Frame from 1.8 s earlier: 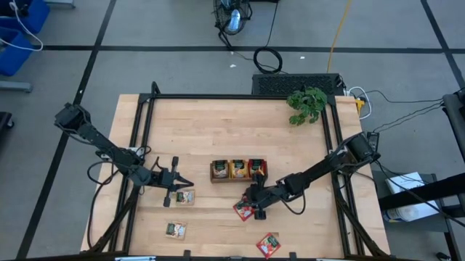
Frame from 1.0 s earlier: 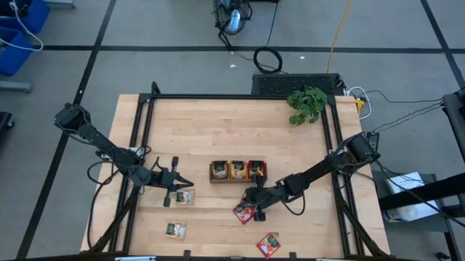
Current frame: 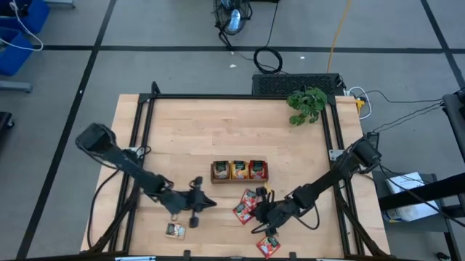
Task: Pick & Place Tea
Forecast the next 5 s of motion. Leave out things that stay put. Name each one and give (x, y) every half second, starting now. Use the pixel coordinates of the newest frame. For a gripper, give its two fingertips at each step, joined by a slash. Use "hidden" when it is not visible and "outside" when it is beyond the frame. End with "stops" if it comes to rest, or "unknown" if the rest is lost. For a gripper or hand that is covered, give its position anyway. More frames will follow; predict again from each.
red tea packet: (244, 212) (240, 215) (243, 216) (246, 216) (246, 217) (244, 217) (242, 217) (239, 217) (234, 224) hidden hidden
robot's left gripper: (217, 204)/(217, 205) (236, 206)/(236, 212) (234, 205)/(235, 215) (234, 208)/(234, 217) (232, 212)/(234, 221) (231, 211)/(233, 220) (233, 214)/(234, 221) (235, 216)/(236, 221) (233, 221)/(233, 222) (221, 214)/(221, 214) (231, 209)/(231, 209)
robot's right gripper: (248, 214)/(248, 214) (244, 214)/(244, 214) (245, 216)/(245, 216) (246, 217)/(246, 217) (254, 223)/(254, 223) (251, 221)/(251, 221) (249, 221)/(249, 221) (248, 220)/(248, 220) (246, 216)/(246, 216) (245, 219)/(243, 209) (241, 218)/(239, 206)

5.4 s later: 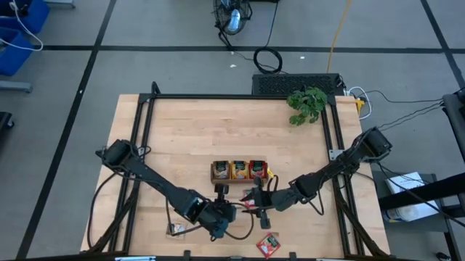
robot's left gripper: (234, 208)/(234, 208) (235, 207)/(235, 208) (234, 202)/(232, 211) (213, 203)/(213, 213) (214, 206)/(212, 212) (214, 204)/(213, 210) (207, 214)/(205, 219) (195, 218)/(194, 223) (180, 216)/(180, 221) (184, 197)/(185, 201) (189, 198)/(190, 202)
robot's right gripper: (240, 211)/(239, 202) (240, 207)/(240, 205) (242, 204)/(242, 204) (260, 176)/(260, 176) (260, 169)/(260, 169) (258, 169)/(258, 169) (257, 169)/(258, 161) (252, 187)/(252, 178) (227, 204)/(227, 202) (220, 204)/(220, 204) (221, 205)/(221, 205)

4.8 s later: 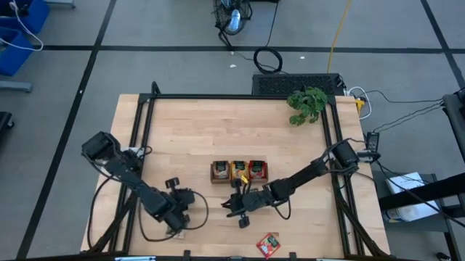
beige tea packet: hidden hidden hidden (197, 220) (196, 218) (192, 217) (194, 216) (194, 215) (199, 217) (204, 219) (200, 231)
robot's left gripper: (186, 195)/(187, 199) (194, 210)/(194, 214) (204, 220)/(203, 225) (191, 215)/(192, 220) (181, 211)/(182, 215) (186, 208)/(187, 213) (180, 215)/(181, 221) (183, 212)/(182, 224) (190, 212)/(187, 219) (198, 212)/(196, 219) (194, 215)/(194, 215)
robot's right gripper: (221, 205)/(221, 205) (221, 205)/(221, 205) (223, 213)/(223, 213) (220, 216)/(220, 216) (203, 219)/(203, 219) (206, 213)/(206, 213) (212, 211)/(212, 211) stops

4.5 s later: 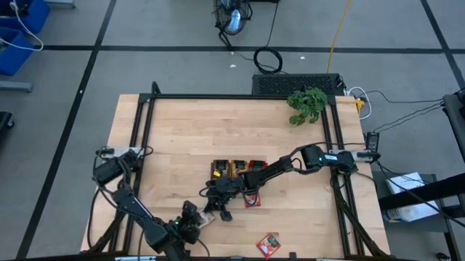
beige tea packet: (204, 219) (200, 231) (196, 242) (200, 250) (213, 249) (217, 244) (218, 244) (219, 244) (224, 234) (223, 230) (225, 209)
robot's left gripper: (198, 212)/(196, 219) (194, 215)/(194, 215) (189, 235)/(188, 235) (196, 242)/(195, 242) (211, 243)/(211, 243) (214, 238)/(214, 238) (215, 239)/(215, 239) (215, 237)/(215, 237) (221, 228)/(221, 228) (220, 227)/(220, 227) (199, 229)/(199, 229)
robot's right gripper: (211, 212)/(211, 212) (210, 212)/(210, 212) (229, 231)/(228, 231) (227, 242)/(223, 237) (231, 238)/(225, 232) (235, 238)/(228, 234) (231, 237)/(224, 232) (230, 238)/(224, 234) (230, 245)/(226, 242) (226, 241)/(225, 240) (223, 216)/(223, 216)

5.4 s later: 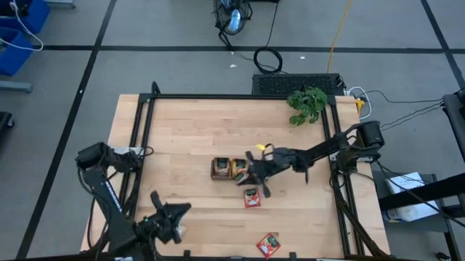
beige tea packet: (242, 177) (247, 176) (253, 175) (254, 171) (246, 172) (242, 173) (239, 174) (236, 175) stops
robot's left gripper: (193, 204)/(193, 204) (207, 157)/(207, 157) (234, 165)/(234, 167) (226, 156)/(225, 159) (203, 170)/(203, 173) (212, 171)/(211, 177) (229, 167)/(228, 181) (233, 167)/(233, 178) (232, 176)/(232, 176) stops
robot's right gripper: (235, 184)/(235, 184) (244, 181)/(244, 180) (246, 181)/(246, 180) (250, 177)/(250, 176) (235, 178)/(235, 177) (234, 175)/(234, 175) (233, 176)/(233, 176) (232, 178)/(232, 178) (232, 178)/(232, 177) (236, 187)/(236, 177) (244, 180)/(245, 169)

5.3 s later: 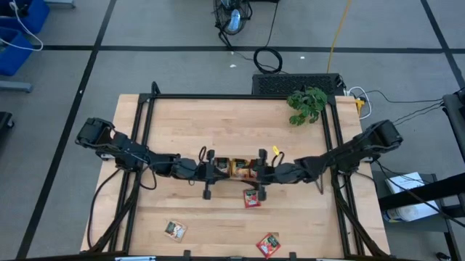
beige tea packet: (234, 176) (234, 175) (232, 172) (225, 169) (220, 168) (222, 169) (221, 170) stops
robot's left gripper: (231, 177)/(231, 177) (230, 177)/(230, 177) (226, 173)/(226, 176) (211, 169)/(211, 179) (206, 174)/(206, 181) (206, 174)/(207, 180) (206, 174)/(207, 180) (206, 174)/(207, 180) (206, 174)/(207, 181) (206, 176)/(207, 183) (209, 185)/(208, 192)
robot's right gripper: (240, 179)/(240, 168) (233, 176)/(233, 171) (233, 170)/(233, 170) (231, 163)/(231, 163) (219, 162)/(219, 162) (221, 163)/(221, 163) (222, 164)/(222, 164) (221, 166)/(221, 166) (221, 174)/(222, 168) (224, 174)/(226, 164) (252, 209)/(249, 199)

